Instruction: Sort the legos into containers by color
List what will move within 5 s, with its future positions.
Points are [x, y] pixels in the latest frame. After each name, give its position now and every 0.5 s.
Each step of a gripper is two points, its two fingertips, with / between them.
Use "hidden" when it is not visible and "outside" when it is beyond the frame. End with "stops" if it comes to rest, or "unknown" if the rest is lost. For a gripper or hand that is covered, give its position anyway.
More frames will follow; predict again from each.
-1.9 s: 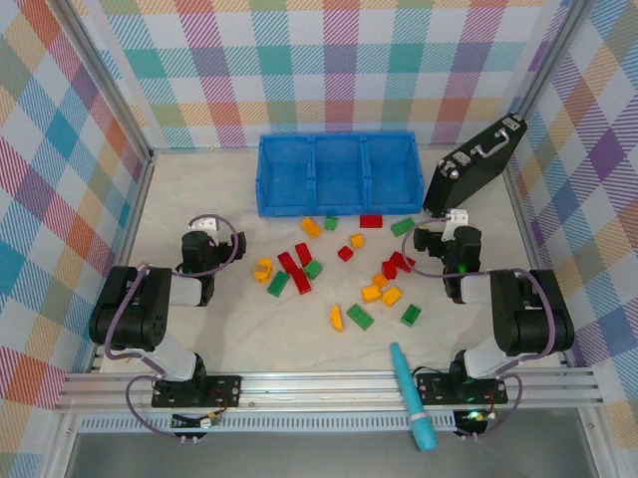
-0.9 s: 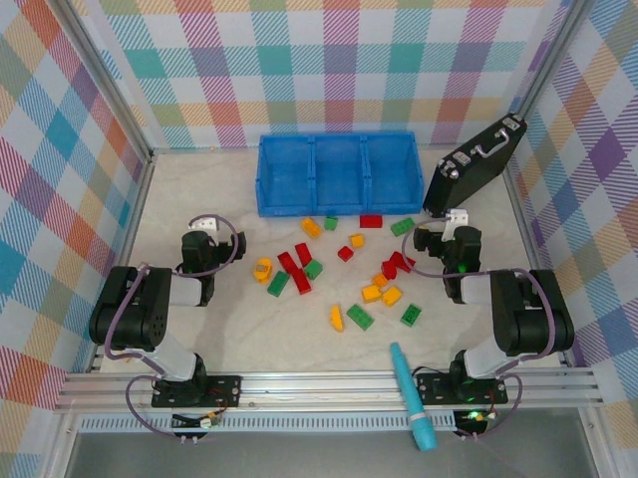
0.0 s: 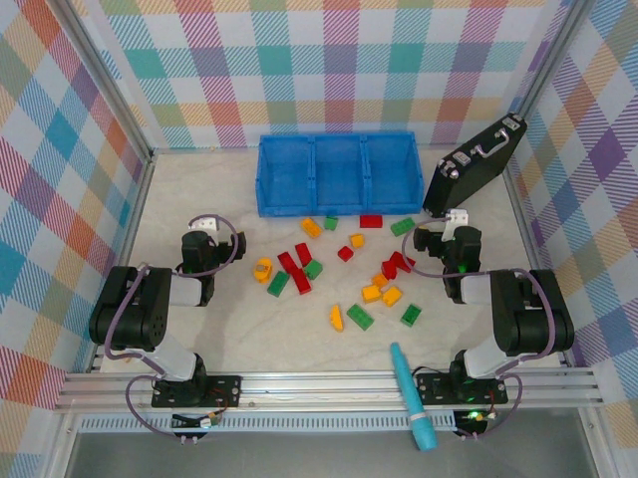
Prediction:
long red lego brick: [402, 262] [402, 262] [402, 262] [402, 262] [409, 266] [407, 269] [409, 276] [407, 279] [405, 239] [403, 204] [403, 192]
small red lego brick: [389, 270] [389, 270] [389, 270] [389, 270] [388, 270] [388, 270] [387, 272] [382, 280] stops
small orange lego brick: [380, 281] [380, 281] [380, 281] [380, 281] [379, 281] [379, 281] [378, 283] [375, 292] stops
robot's left gripper: [205, 235]/[237, 233] [172, 154]/[213, 151] [185, 167]/[224, 166] [186, 169]/[227, 172] [186, 148]/[228, 154] [190, 152]/[231, 158] [192, 155]/[233, 161] [193, 157]/[234, 163] [196, 155]/[236, 161] [208, 153]/[246, 161] [209, 155]/[248, 163]
robot's right gripper: [423, 227]/[456, 228] [428, 205]/[460, 210] [410, 247]/[437, 267] [391, 244]/[418, 262] [387, 248]/[415, 263] [396, 260]/[413, 267] [401, 266]/[411, 270] [395, 277]/[412, 281] [403, 279]/[411, 281] [394, 184]/[402, 184] [389, 173]/[396, 173]

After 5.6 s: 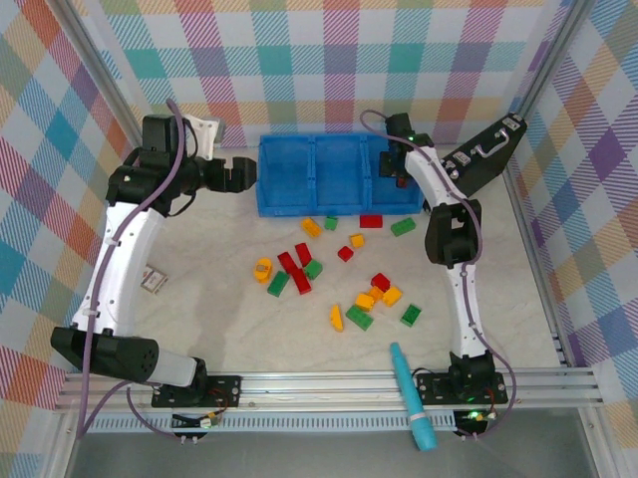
long green lego brick: [403, 227] [403, 227] [403, 227] [403, 227] [403, 228] [406, 230] [405, 232] hidden hidden [339, 186] [338, 185]
robot's left gripper: [216, 165]/[252, 169] [216, 168]/[252, 173] [223, 171]/[259, 179] stops
robot's right gripper: [386, 171]/[400, 172] [384, 169]/[401, 172] [390, 215]/[407, 223] [390, 215]/[407, 227] [393, 222]/[408, 236] [399, 230]/[407, 237] [387, 238]/[395, 241] [350, 176]/[358, 174] [336, 177]/[345, 172] [337, 184]/[355, 174] [378, 260]/[402, 261]

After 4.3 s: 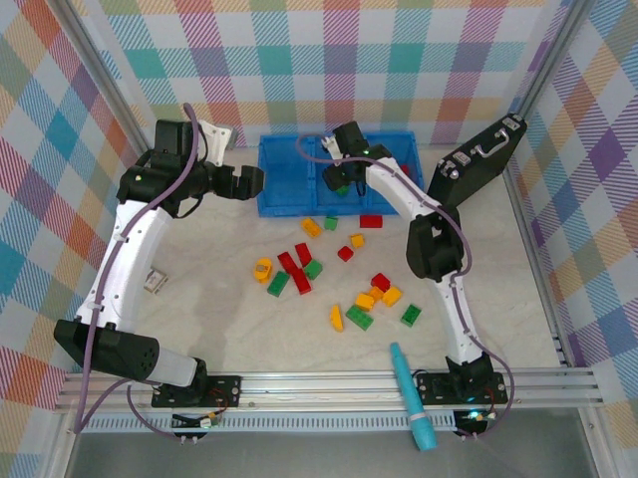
small red lego brick: [381, 282] [381, 282] [380, 282] [380, 282] [380, 281] [380, 278] [377, 273] [374, 268] stops
robot's left gripper: [224, 170]/[259, 178] [223, 169]/[259, 178] [230, 178]/[265, 188] [230, 178]/[265, 188] [230, 179]/[265, 189] [230, 180]/[265, 190] [226, 178]/[262, 190] [202, 174]/[243, 183] [196, 189]/[237, 196] [215, 226]/[251, 228] [241, 261]/[271, 260]
robot's right gripper: [331, 179]/[347, 170] [366, 217]/[390, 214] [387, 293]/[410, 301] [386, 295]/[406, 309] [383, 293]/[401, 306] [386, 289]/[396, 295] [346, 187]/[357, 187] [298, 168]/[306, 164] [280, 188]/[288, 181] [279, 182]/[292, 169] [310, 166]/[327, 151]

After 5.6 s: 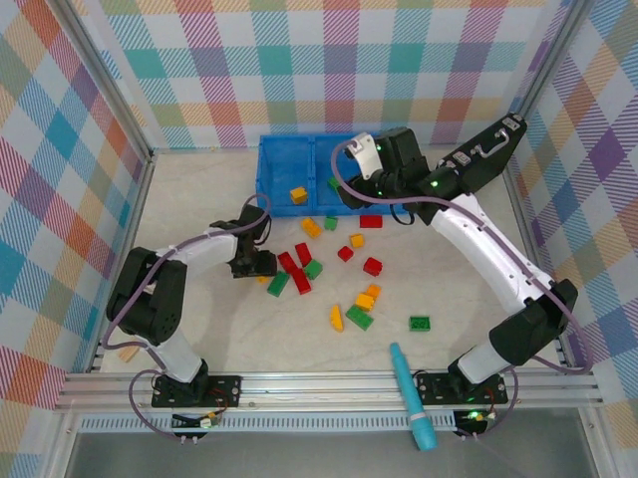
rounded yellow lego piece: [262, 270] [269, 217] [275, 185] [278, 177] [280, 179] [283, 182] [286, 185] [286, 185] [286, 185] [286, 185] hidden
robot's left gripper: [250, 273]/[269, 272] [257, 247]/[270, 246] [270, 171]/[284, 172] [269, 165]/[282, 165] [265, 165]/[286, 167] [300, 244]/[323, 248] [331, 307]/[355, 308] [333, 318]/[355, 317] [324, 320]/[346, 319] [327, 319]/[338, 318] [315, 275]/[323, 274]
robot's right gripper: [343, 189]/[364, 175] [364, 210]/[386, 198] [370, 224]/[392, 215] [375, 232]/[398, 224] [380, 231]/[404, 224] [397, 215]/[424, 209] [396, 219]/[422, 215] [401, 229]/[427, 224] [399, 230]/[424, 226] [395, 231]/[421, 228] [398, 236]/[424, 234]

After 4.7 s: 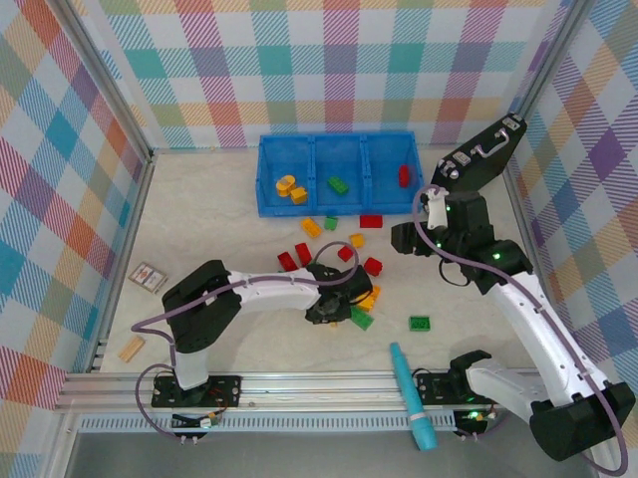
curved yellow lego brick: [332, 315] hidden hidden [280, 197] stops
robot's left gripper: [325, 313]/[333, 312] [309, 220]/[316, 218] [275, 181]/[283, 179] [277, 176]/[291, 172] [300, 222]/[317, 225] [339, 278]/[355, 283] [356, 293]/[372, 299] [361, 301]/[378, 307] [358, 300]/[371, 305] [309, 210]/[323, 212] [278, 157]/[291, 157]
robot's right gripper: [395, 232]/[421, 229] [395, 242]/[420, 243] [391, 247]/[415, 251] [393, 245]/[418, 249] [400, 218]/[427, 218] [397, 212]/[424, 211] [397, 216]/[424, 214] [398, 218]/[425, 217] [403, 220]/[430, 219] [412, 266]/[438, 275] [412, 299]/[434, 317]

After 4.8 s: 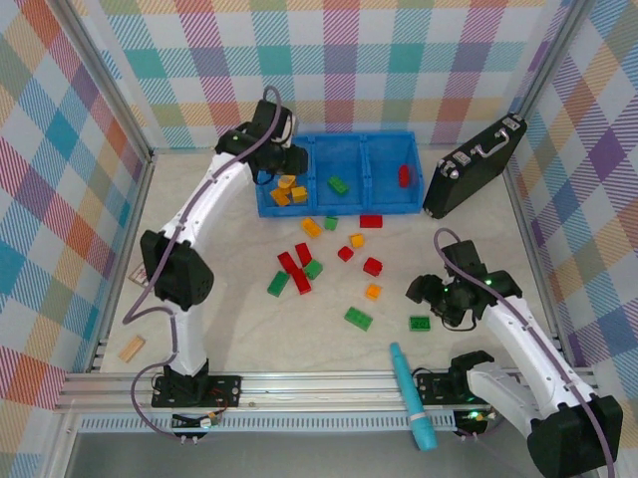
green lego brick: [420, 324] [420, 324] [420, 324] [420, 324] [420, 326] [409, 213] hidden hidden [327, 196] stops
robot's left gripper: [286, 163]/[300, 164] [277, 161]/[290, 161] [275, 164]/[291, 163] [276, 154]/[297, 152] [233, 98]/[269, 97] [183, 126]/[227, 131] [167, 157]/[213, 167] [175, 156]/[220, 167] [178, 149]/[222, 161] [181, 145]/[225, 156] [189, 147]/[231, 157]
robot's right gripper: [413, 296]/[435, 311] [413, 312]/[431, 335] [416, 314]/[426, 341] [418, 310]/[424, 335] [414, 321]/[419, 337] [406, 220]/[413, 227] [368, 148]/[377, 149] [343, 172]/[351, 167] [332, 189]/[343, 179] [345, 193]/[360, 179] [351, 305]/[370, 290]

